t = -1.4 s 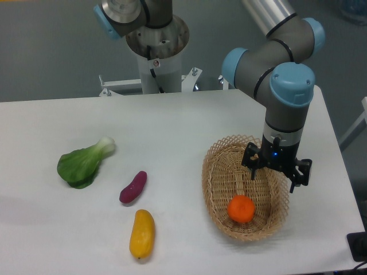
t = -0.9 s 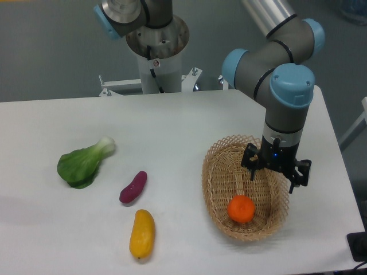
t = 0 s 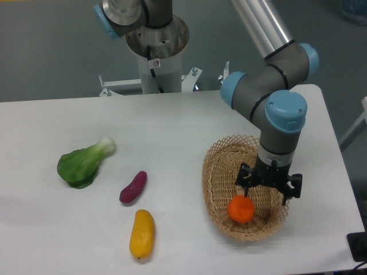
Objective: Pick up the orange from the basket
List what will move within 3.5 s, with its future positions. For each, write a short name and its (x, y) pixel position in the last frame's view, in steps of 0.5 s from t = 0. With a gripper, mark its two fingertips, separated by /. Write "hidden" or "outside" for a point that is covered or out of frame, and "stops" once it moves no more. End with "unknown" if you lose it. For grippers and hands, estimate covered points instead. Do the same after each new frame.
orange: (241, 209) (241, 209) (241, 209) (243, 209) (251, 209) (270, 193) (289, 159) (297, 141)
gripper: (282, 203)/(248, 195) (261, 207)/(228, 200) (260, 210)/(228, 203) (260, 211)/(229, 205) (258, 212)/(235, 208) (284, 198)/(259, 192) (304, 163)/(277, 155) (311, 142)/(285, 134)

